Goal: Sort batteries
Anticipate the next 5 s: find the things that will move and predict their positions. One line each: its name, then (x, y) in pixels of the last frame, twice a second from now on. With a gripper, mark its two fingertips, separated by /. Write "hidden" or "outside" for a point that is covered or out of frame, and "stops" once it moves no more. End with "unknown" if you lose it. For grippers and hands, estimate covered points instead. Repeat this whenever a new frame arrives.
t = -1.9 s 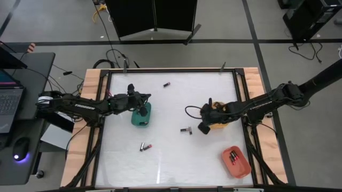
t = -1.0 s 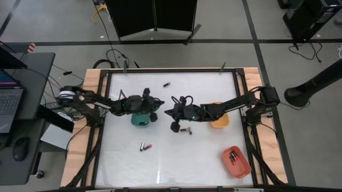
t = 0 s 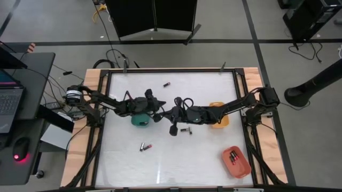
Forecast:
robot's left gripper: (166, 102)/(166, 102) (166, 101)/(166, 101) (161, 100)/(161, 100) (161, 91)/(161, 91) (164, 86)/(165, 89) (166, 83)/(168, 88) (165, 82)/(167, 86) (165, 84)/(165, 85) (166, 82)/(166, 83) (152, 103)/(152, 104) (142, 113)/(142, 114)
robot's right gripper: (160, 113)/(160, 113) (164, 112)/(164, 112) (171, 108)/(171, 108) (187, 109)/(187, 109) (188, 111)/(188, 110) (188, 112)/(188, 112) (188, 112)/(188, 112) (188, 112)/(188, 112) (189, 113)/(189, 112) (188, 114)/(188, 114) (185, 111)/(185, 111)

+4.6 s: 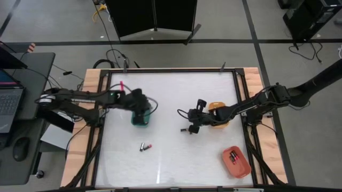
robot's left gripper: (148, 107)/(149, 109) (142, 113)/(142, 115) (141, 115)/(141, 116) (143, 112)/(143, 115) (145, 111)/(145, 113) (139, 137)/(139, 138) (142, 144)/(144, 146) (140, 144)/(145, 147) (139, 143)/(144, 146) (139, 144)/(140, 145) (152, 133)/(153, 135)
robot's right gripper: (188, 113)/(188, 113) (185, 111)/(185, 110) (185, 111)/(185, 111) (185, 111)/(185, 111) (185, 112)/(185, 111) (185, 114)/(185, 114) (185, 119)/(185, 119) (185, 123)/(185, 123) (185, 126)/(185, 126) (185, 126)/(185, 126) (190, 126)/(190, 125)

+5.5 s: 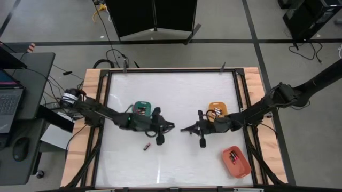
silver battery: hidden (176, 115) (176, 112) (175, 109) (175, 108) (175, 107) (175, 106) (176, 105) (180, 95) hidden hidden
robot's left gripper: (174, 125)/(174, 126) (177, 116)/(177, 118) (176, 109)/(176, 111) (177, 108)/(176, 110) (177, 107)/(177, 109) (177, 107)/(177, 108) (177, 107)/(177, 109) (177, 104)/(177, 108) stops
robot's right gripper: (185, 129)/(185, 129) (177, 120)/(177, 118) (176, 113)/(177, 108) (173, 111)/(174, 106) (173, 111)/(174, 106) (173, 110)/(174, 105) (173, 109)/(174, 106) (174, 105)/(174, 103) (176, 99)/(177, 97) (196, 97)/(197, 96) (211, 113)/(212, 112)

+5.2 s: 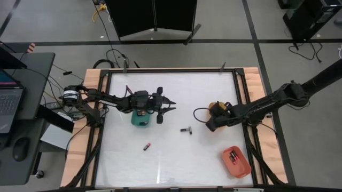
black and copper battery: (184, 130) (184, 130) (184, 130) (184, 130) (184, 130) (184, 130) hidden hidden hidden hidden (174, 117)
robot's left gripper: (176, 103)/(176, 107) (176, 104)/(176, 108) (175, 104)/(176, 108) (174, 102)/(174, 105) (169, 108)/(169, 108) stops
robot's right gripper: (212, 115)/(213, 114) (216, 117)/(218, 116) (217, 119)/(220, 115) (215, 114)/(218, 110) (189, 129)/(189, 128) (185, 133)/(186, 128) (185, 131)/(186, 129) (185, 131)/(185, 129) (186, 131)/(186, 128) (184, 129)/(184, 127) (178, 120)/(178, 118)

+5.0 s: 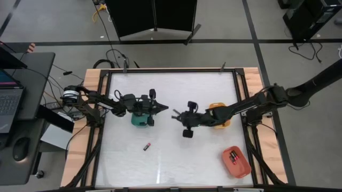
robot's left gripper: (169, 107)/(169, 107) (169, 111)/(168, 112) (170, 110)/(169, 115) (173, 109)/(172, 115) (174, 112)/(174, 115) (175, 113)/(174, 115) (172, 111)/(172, 113) (153, 113)/(153, 115) (144, 116)/(144, 118) (144, 119)/(144, 120) (149, 115)/(149, 119)
robot's right gripper: (178, 120)/(178, 118) (174, 115)/(174, 113) (174, 115)/(174, 113) (174, 115)/(175, 113) (174, 115)/(175, 113) (174, 116)/(175, 113) (176, 114)/(177, 108) (180, 110)/(181, 105) stops

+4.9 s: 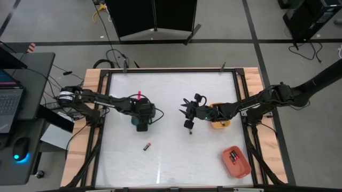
black and red battery: (147, 147) (147, 147) (147, 147) (147, 147) (147, 147) (147, 147) (147, 147) (149, 147) (152, 148) (152, 154) (157, 148)
robot's left gripper: (148, 115)/(148, 119) (150, 116)/(150, 120) (156, 122)/(155, 126) (153, 132)/(152, 136) (143, 146)/(143, 150) (145, 145)/(146, 150) (146, 144)/(148, 150) (146, 144)/(146, 146) (150, 148)/(150, 150) (151, 153)/(151, 156) (156, 148)/(155, 150)
robot's right gripper: (179, 110)/(181, 105) (181, 111)/(183, 107) (184, 119)/(186, 115) (186, 131)/(188, 128) (178, 142)/(180, 138) (174, 143)/(177, 139) (174, 142)/(177, 139) (175, 142)/(177, 139) (168, 145)/(169, 143) (161, 156)/(162, 151) (160, 158)/(161, 150)

